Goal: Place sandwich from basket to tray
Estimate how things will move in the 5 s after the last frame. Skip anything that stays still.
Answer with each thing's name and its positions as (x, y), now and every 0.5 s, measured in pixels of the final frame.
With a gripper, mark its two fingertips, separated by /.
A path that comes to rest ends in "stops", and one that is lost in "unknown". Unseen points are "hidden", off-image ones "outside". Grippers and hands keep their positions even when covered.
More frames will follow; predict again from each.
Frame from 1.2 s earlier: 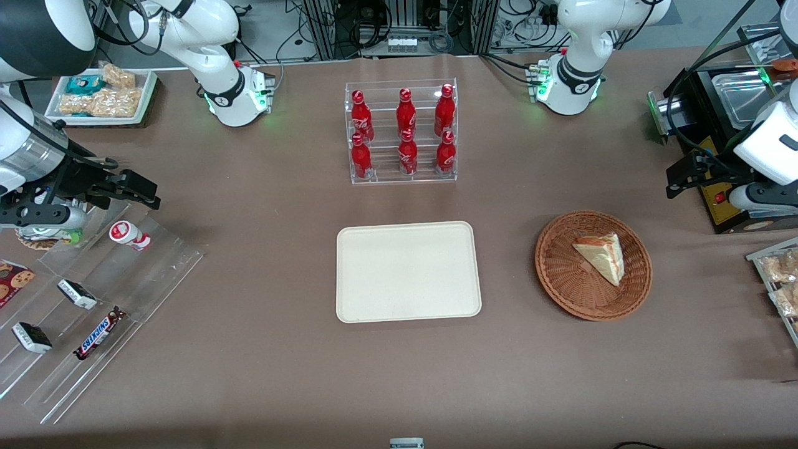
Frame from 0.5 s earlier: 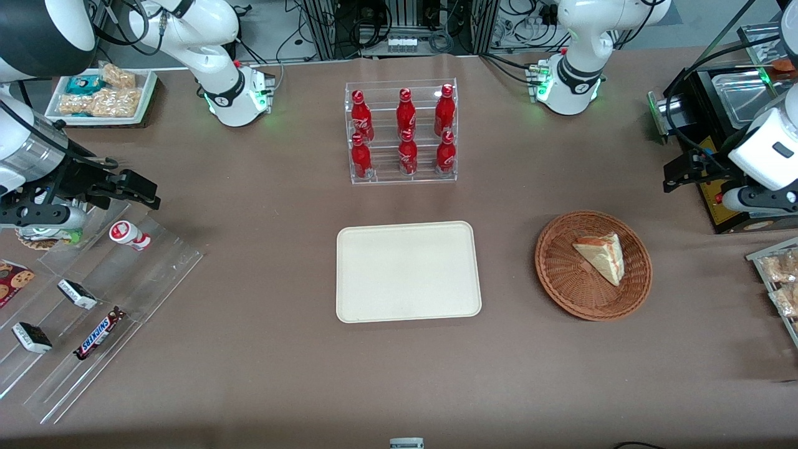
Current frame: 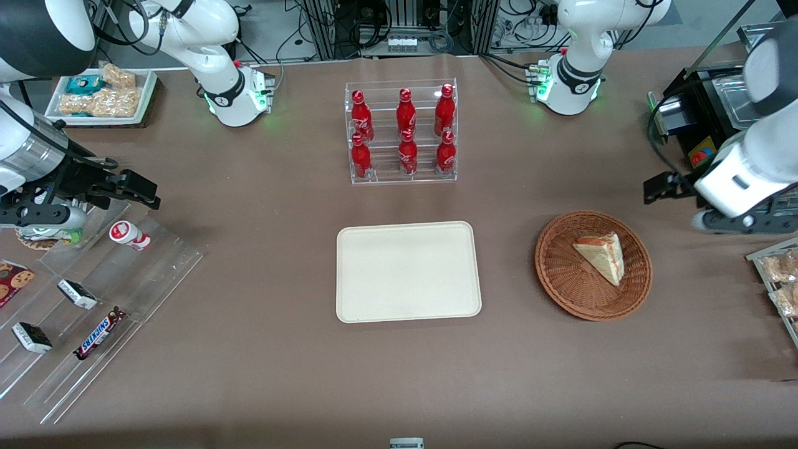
triangular sandwich: (602, 257) (602, 257) (602, 257) (602, 257) (595, 259) (542, 271) (489, 283) (419, 279) (410, 276) stops
gripper: (647, 200)/(695, 203) (614, 227)/(654, 227) (607, 244)/(636, 229) (603, 261)/(620, 237) (599, 255)/(609, 242) (592, 255)/(599, 248) (488, 267)/(493, 265) (414, 263)/(420, 263) (405, 264)/(418, 263) (411, 259)/(449, 251) (509, 264)/(551, 249)

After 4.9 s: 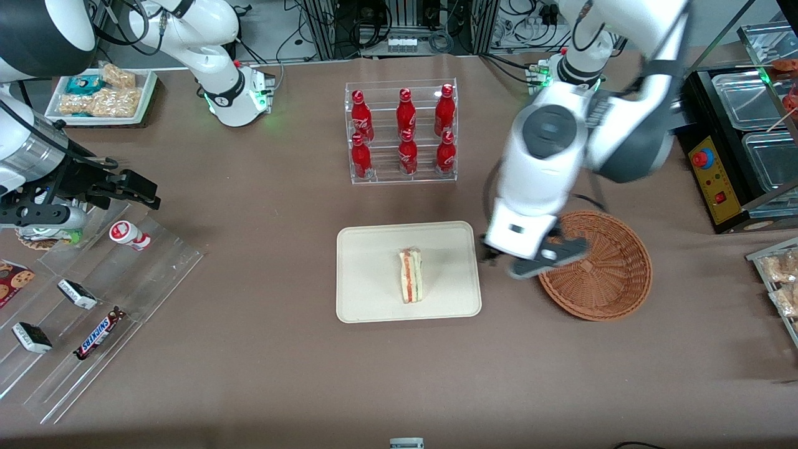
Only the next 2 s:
gripper: (493, 263)/(535, 247) (588, 238)/(634, 229) (656, 187)/(707, 188) (719, 183)/(775, 186) (709, 184)/(764, 189)

